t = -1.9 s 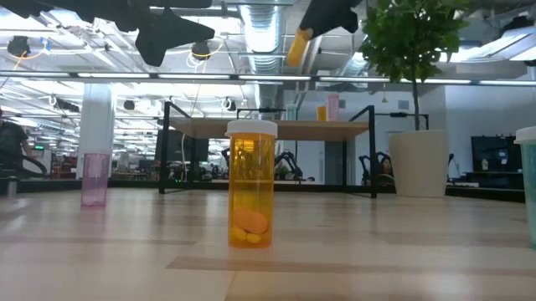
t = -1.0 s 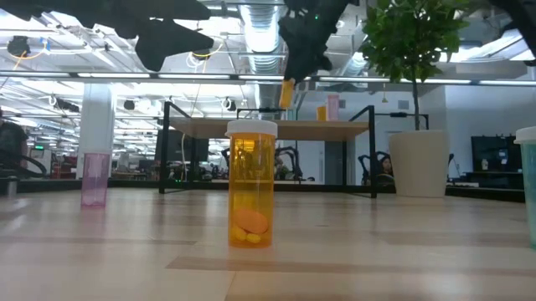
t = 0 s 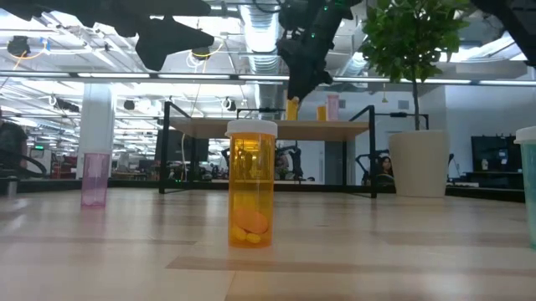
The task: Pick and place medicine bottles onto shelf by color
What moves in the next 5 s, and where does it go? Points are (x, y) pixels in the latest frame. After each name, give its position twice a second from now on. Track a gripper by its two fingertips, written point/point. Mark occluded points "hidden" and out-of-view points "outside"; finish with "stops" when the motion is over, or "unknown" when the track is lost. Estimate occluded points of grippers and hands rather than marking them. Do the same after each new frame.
robot's left gripper: (212, 39)/(208, 13) (213, 39)/(208, 13) (213, 39)/(208, 13) (212, 40)/(208, 13) (213, 39)/(209, 11) (209, 33)/(201, 0) (212, 15)/outside (211, 18)/outside (211, 19)/outside (161, 68)/(151, 44) (87, 136)/(78, 122)
robot's right gripper: (291, 97)/(297, 100) (290, 96)/(297, 100) (289, 95)/(297, 100) (305, 67)/(314, 74) outside/(332, 4) outside outside outside outside outside/(524, 37) outside/(520, 33)

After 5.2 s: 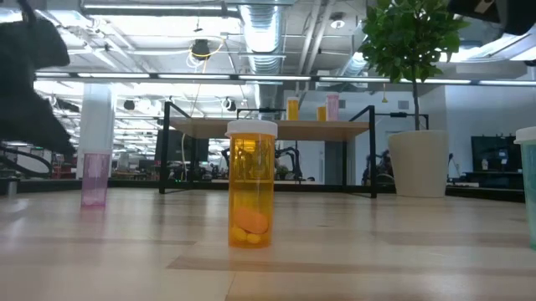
large pink pill bottle: (95, 178) (95, 178) (95, 178) (98, 178) (111, 177) (111, 178) (110, 178) (116, 179) (117, 178) (118, 178) (139, 145)
robot's left gripper: (74, 152)/(67, 140) (81, 188)/(76, 180) (103, 199)/(103, 198) (100, 200)/(100, 200) (153, 123)/(150, 114) (129, 102)/(125, 93) (81, 148)/(65, 136) (109, 203)/(95, 210) (120, 205)/(113, 209) (133, 204)/(123, 206) (128, 207)/(122, 208)
robot's right gripper: outside/(520, 33) outside/(507, 28) outside/(507, 28) outside/(494, 33) outside outside outside stops

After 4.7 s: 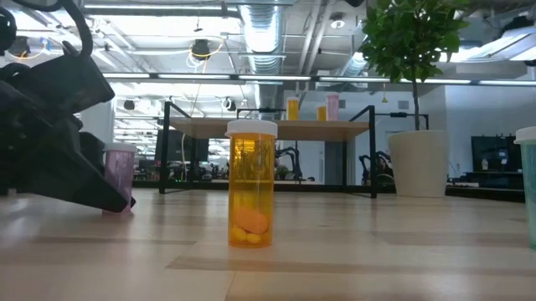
large pink pill bottle: (119, 178) (152, 122) (185, 67) (211, 26) (218, 23) (224, 23) (229, 17) (234, 10) (237, 9) stops
robot's left gripper: (130, 207)/(121, 209) (133, 186)/(128, 183) (189, 97)/(186, 86) (226, 50)/(224, 37) (229, 53)/(229, 40) (239, 53)/(238, 40) (241, 48)/(240, 34) (248, 40)/(248, 26) (253, 38)/(252, 24) stops
robot's right gripper: outside outside outside outside outside outside outside/(251, 6) outside/(244, 7) outside/(241, 9) outside/(240, 4) outside/(240, 1)

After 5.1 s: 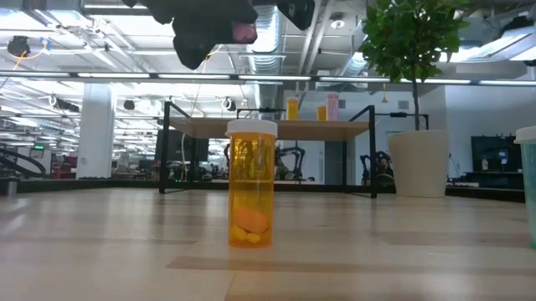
large pink pill bottle: (240, 8) (251, 16) (258, 23) (276, 17) (290, 22) (293, 75) (293, 94) (294, 103) stops
robot's left gripper: (254, 36)/(253, 21) (237, 59)/(235, 34) (163, 14)/outside (148, 20)/outside (144, 1)/outside (161, 12)/outside (164, 14)/outside stops
robot's right gripper: outside/(240, 1) outside/(249, 12) outside/(252, 17) outside (295, 3)/(296, 15) (292, 58)/(297, 64) (291, 92)/(297, 95) (291, 92)/(297, 95) (290, 91)/(298, 96) (291, 87)/(300, 93) (309, 27)/(316, 39)

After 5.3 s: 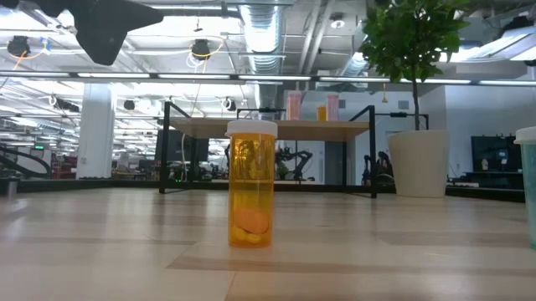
robot's left gripper: (161, 14)/outside outside outside outside (16, 85)/outside (20, 87)/outside (35, 104)/outside (30, 136)/outside (5, 130)/outside outside outside

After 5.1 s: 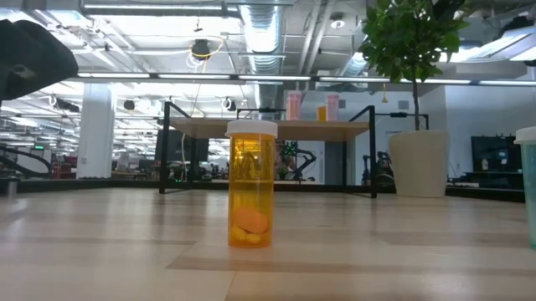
small pink pill bottle: hidden hidden (166, 64) (202, 72) (239, 79) (252, 108) (252, 117) stops
robot's left gripper: outside (23, 110)/outside (171, 60)/(169, 48) (223, 41)/(225, 35) (240, 67)/(244, 65) (252, 102)/(256, 100) (251, 114)/(255, 112) (248, 117)/(252, 114) (237, 111)/(244, 108) (232, 48)/(235, 38) outside

